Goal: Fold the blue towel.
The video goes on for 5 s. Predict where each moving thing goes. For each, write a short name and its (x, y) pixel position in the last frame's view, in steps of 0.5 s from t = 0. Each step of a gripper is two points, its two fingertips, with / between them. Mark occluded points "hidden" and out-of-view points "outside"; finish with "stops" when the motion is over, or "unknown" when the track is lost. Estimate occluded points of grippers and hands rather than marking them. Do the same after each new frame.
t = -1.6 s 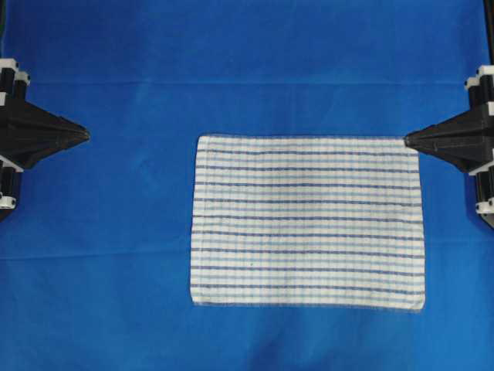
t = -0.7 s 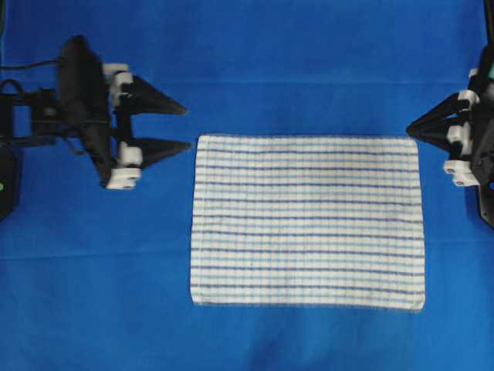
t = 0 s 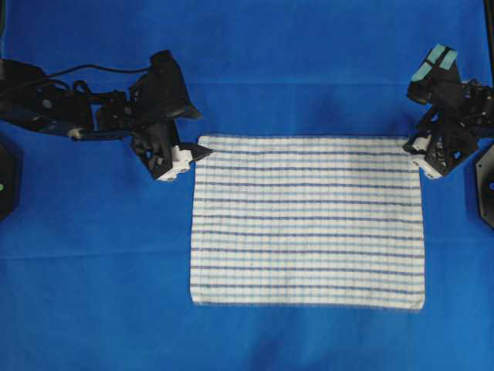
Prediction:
blue-striped white towel: (307, 222) (307, 221) (307, 220) (307, 219) (307, 223) (307, 244) (306, 253) (305, 261) stops
robot's left gripper: (202, 112)/(214, 155) (198, 125)/(206, 155) (202, 147)/(203, 151) (207, 138)/(208, 141) (205, 161)/(205, 165) (196, 214)/(196, 218) (189, 269)/(188, 273) (186, 278)/(184, 282) (199, 265)/(187, 304) (206, 228)/(199, 266) (204, 206)/(201, 242)
robot's right gripper: (402, 155)/(423, 122) (400, 153)/(416, 129) (403, 147)/(411, 135) (400, 135)/(408, 123) (401, 159)/(408, 146) (409, 211)/(413, 196) (421, 269)/(421, 253) (416, 291)/(415, 274) (420, 309)/(421, 277) (403, 266)/(409, 224) (403, 235)/(415, 195)

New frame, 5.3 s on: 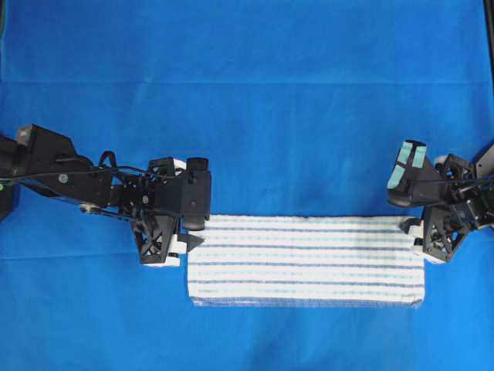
blue-striped white towel: (305, 261) (305, 261) (304, 258) (304, 241) (312, 211) (330, 157) (335, 160) (339, 164) (343, 167) (310, 168) (299, 165)
robot's left gripper: (207, 207)/(204, 242) (204, 222)/(204, 227) (200, 223)/(200, 228) (197, 215)/(197, 221) (208, 222)/(207, 228) (273, 253)/(272, 259) (321, 270)/(321, 276) (368, 270)/(368, 276) (352, 267)/(352, 272) (287, 260)/(287, 266) (285, 247)/(286, 264)
robot's right gripper: (402, 238)/(413, 199) (402, 233)/(406, 217) (404, 232)/(407, 218) (409, 221)/(412, 205) (403, 173)/(409, 159) (388, 84)/(398, 72) (351, 48)/(361, 35) (373, 46)/(385, 33) (330, 60)/(340, 47) (278, 62)/(286, 50) (272, 72)/(291, 42)

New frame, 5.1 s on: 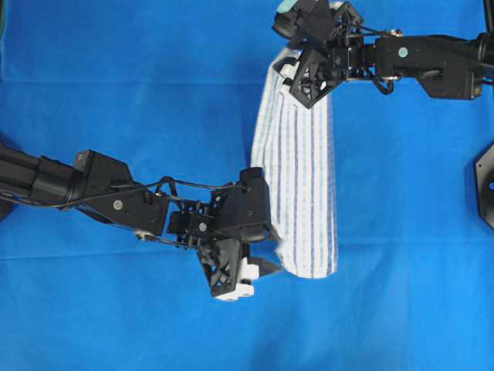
blue-striped white towel: (297, 165) (292, 167) (292, 167) (292, 167) (292, 167) (292, 167) (292, 165) (293, 159) (295, 154) (295, 142) (294, 128)
robot's left gripper: (281, 239)/(282, 272) (239, 205)/(238, 252) (214, 155)/(212, 205) (195, 141)/(193, 191) (230, 74)/(243, 121) (239, 48)/(260, 86) (248, 46)/(268, 80) (260, 65)/(262, 68) (260, 57)/(262, 60) (262, 13)/(265, 16) (263, 18)/(266, 22)
robot's right gripper: (270, 75)/(294, 39) (302, 75)/(324, 37) (358, 128)/(370, 82) (366, 157)/(373, 110) (354, 94)/(377, 52) (321, 77)/(344, 42) (319, 83)/(341, 50) (324, 79)/(333, 65) (327, 64)/(336, 50) (325, 32)/(336, 19) (327, 31)/(338, 18)

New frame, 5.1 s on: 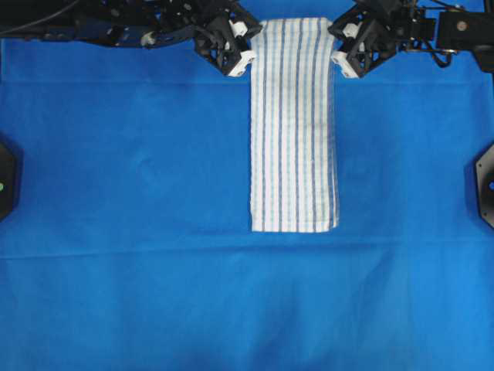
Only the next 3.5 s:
blue-striped white towel: (294, 126) (294, 156) (293, 175) stops
robot's left gripper: (262, 25)/(264, 29) (263, 110)/(264, 115) (261, 196)/(260, 201) (260, 207)/(259, 212) (260, 200)/(259, 224) (244, 184)/(241, 226) (190, 149)/(187, 195) (125, 127)/(120, 177)
robot's right gripper: (327, 36)/(338, 22) (331, 125)/(337, 109) (333, 192)/(336, 173) (333, 207)/(336, 189) (327, 219)/(331, 185) (339, 207)/(347, 163) (396, 158)/(408, 109) (430, 147)/(441, 97)

